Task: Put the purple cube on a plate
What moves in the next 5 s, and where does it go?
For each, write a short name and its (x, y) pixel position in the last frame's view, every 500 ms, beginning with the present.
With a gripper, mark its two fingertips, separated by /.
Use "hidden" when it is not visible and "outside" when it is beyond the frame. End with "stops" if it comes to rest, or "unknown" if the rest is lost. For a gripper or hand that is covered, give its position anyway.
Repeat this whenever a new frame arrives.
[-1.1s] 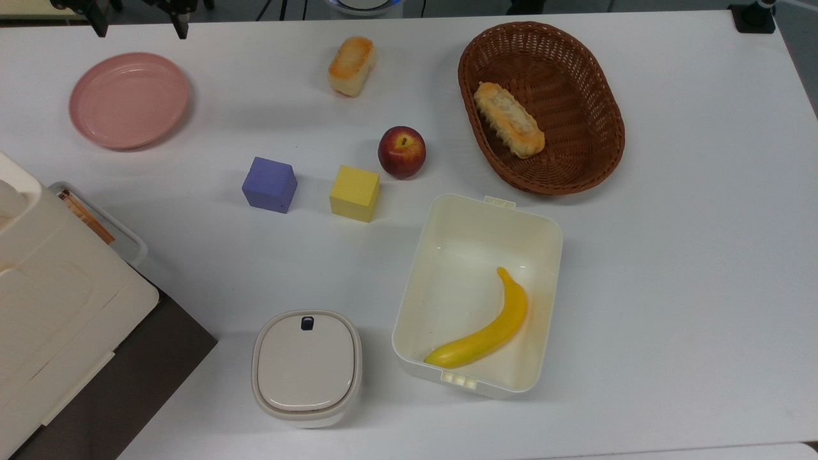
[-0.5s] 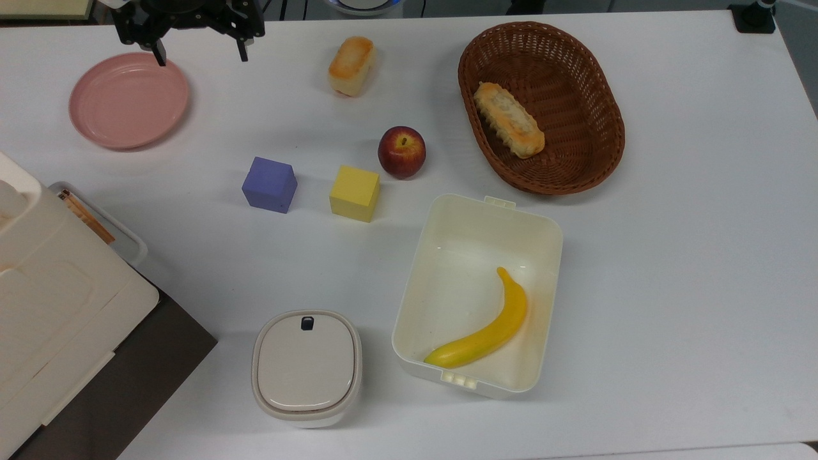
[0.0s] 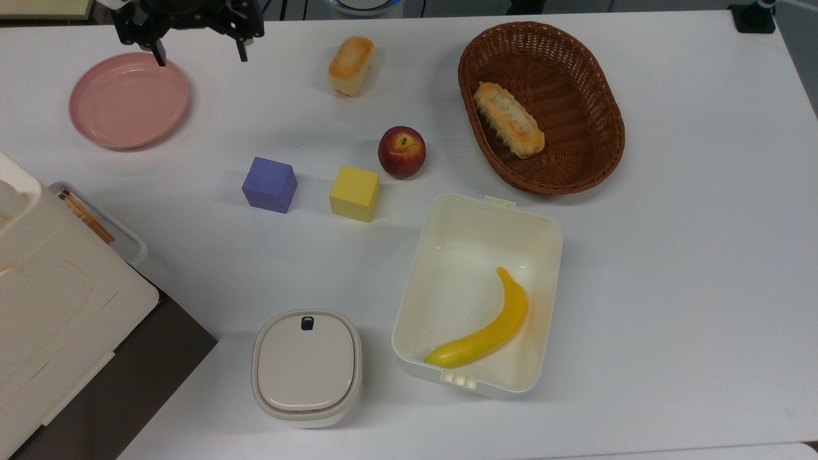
purple cube: (270, 184) (270, 184) (270, 184) (270, 184) (270, 184) (270, 184) (270, 184) (270, 184) (266, 186) (216, 139) (155, 100)
gripper: (166, 59)/(239, 55) (190, 68)/(263, 61) (227, 76)/(298, 66) (276, 112)/(342, 107) (263, 127)/(327, 129) (229, 139)/(287, 147) (232, 166)/(287, 176) (239, 171)/(292, 180) (250, 177)/(280, 183) (201, 128)/(231, 131) (133, 92)/(164, 95)

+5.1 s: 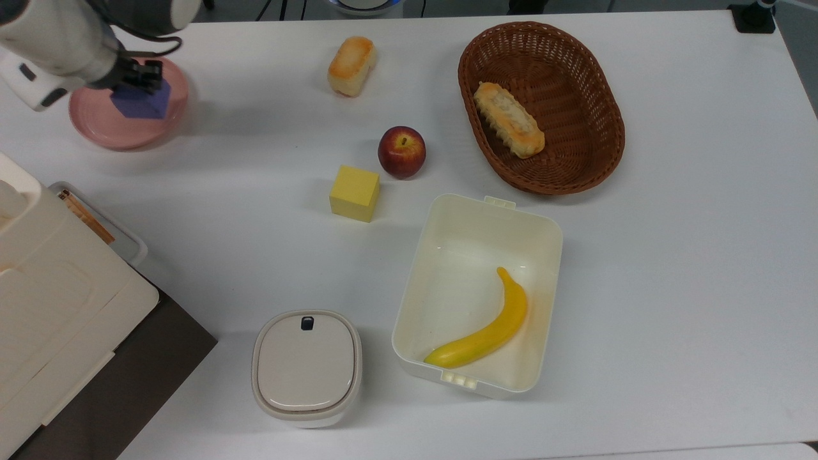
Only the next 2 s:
gripper: (123, 87)/(154, 89) (97, 75)/(136, 77) (86, 79)/(147, 81) (112, 83)/(180, 83) (180, 71)/(253, 72)

